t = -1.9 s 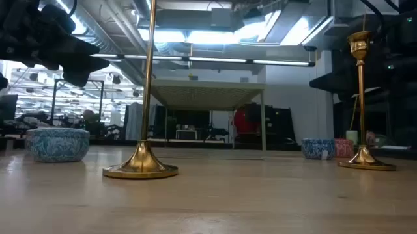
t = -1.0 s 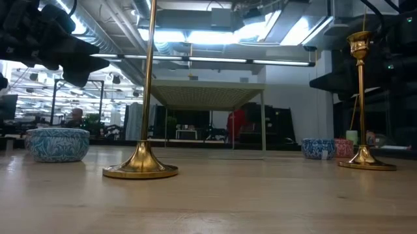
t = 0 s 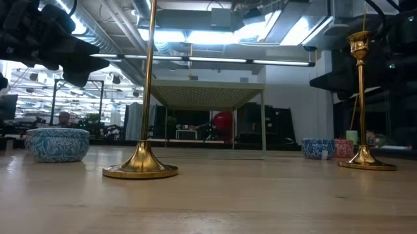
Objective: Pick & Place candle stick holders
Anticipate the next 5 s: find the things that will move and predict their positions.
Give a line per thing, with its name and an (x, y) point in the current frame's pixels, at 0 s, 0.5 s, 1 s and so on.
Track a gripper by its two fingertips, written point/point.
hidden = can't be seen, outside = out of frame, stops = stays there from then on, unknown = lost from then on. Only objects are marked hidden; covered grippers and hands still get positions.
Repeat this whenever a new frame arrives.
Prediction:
robot's right gripper: (311, 82)/(310, 82) (309, 48)/(309, 49) (271, 12)/(270, 14) (264, 1)/(263, 3) (294, 5)/(293, 7) (285, 12)/(284, 14) outside outside/(357, 2) outside/(348, 13) (402, 15)/(373, 37) (365, 71)/(347, 84)

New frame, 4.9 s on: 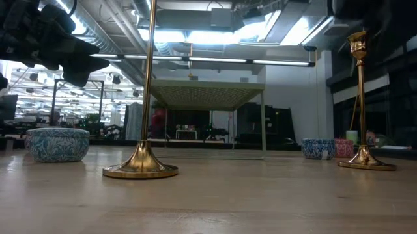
short gold candlestick holder: (364, 101) (360, 102) (321, 71) (283, 29) (249, 11) (227, 25) (221, 48) (224, 56) (228, 60) (226, 64) (224, 66)
robot's right gripper: (375, 63)/(354, 80) (357, 76)/(346, 85) (317, 52)/(316, 53) outside outside (233, 11)/(234, 12) (222, 38)/(223, 39) (231, 50)/(231, 50) (227, 55)/(227, 55) (225, 57)/(225, 58) (224, 57)/(225, 58)

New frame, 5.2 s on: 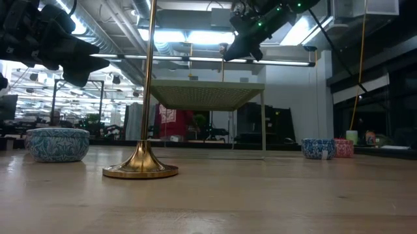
robot's right gripper: (225, 58)/(226, 59) (228, 60)/(232, 64) (258, 42)/(261, 52) outside/(314, 21) outside outside outside outside outside outside outside

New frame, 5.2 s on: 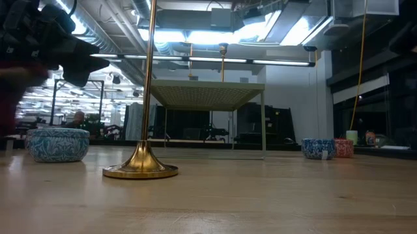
short gold candlestick holder: hidden hidden hidden hidden (414, 61) (327, 39) (256, 27) (232, 45) (227, 58) (227, 63) (227, 66)
robot's right gripper: outside outside outside outside (396, 4)/(379, 20) outside/(311, 4) outside (227, 27)/(229, 30) (228, 41)/(232, 45) (225, 50)/(229, 54) (227, 43)/(235, 51)

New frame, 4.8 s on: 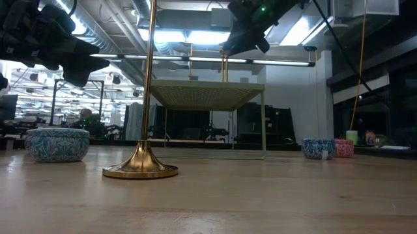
tall gold candlestick holder: (147, 69) (147, 69) (147, 69) (147, 69) (147, 69) (147, 69) (147, 69) (161, 67) (198, 40) (227, 3) (249, 1)
robot's right gripper: (224, 49)/(230, 54) (243, 39)/(252, 51) (263, 12)/(266, 36) outside outside/(207, 23) outside/(153, 13) outside/(137, 20) (149, 9)/(150, 11) outside outside outside

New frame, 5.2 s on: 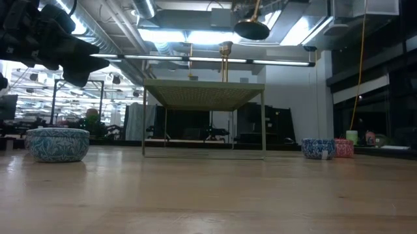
tall gold candlestick holder: (257, 1) (255, 5) (246, 27) (237, 37) (232, 44) stops
robot's left gripper: (109, 65)/(99, 53) (109, 65)/(99, 53) (109, 65)/(99, 53) (109, 65)/(99, 53) (109, 65)/(99, 53) (109, 65)/(99, 53) (109, 65)/(99, 53) (109, 65)/(99, 53) (109, 65)/(99, 53) (112, 35)/(103, 14) (100, 9)/outside
robot's right gripper: outside outside (243, 3)/(244, 3) (231, 19)/(232, 20) (228, 28)/(229, 29) (229, 24)/(233, 29) (242, 17)/(251, 30) outside/(256, 13) outside/(258, 5) outside/(250, 6) outside/(234, 12)

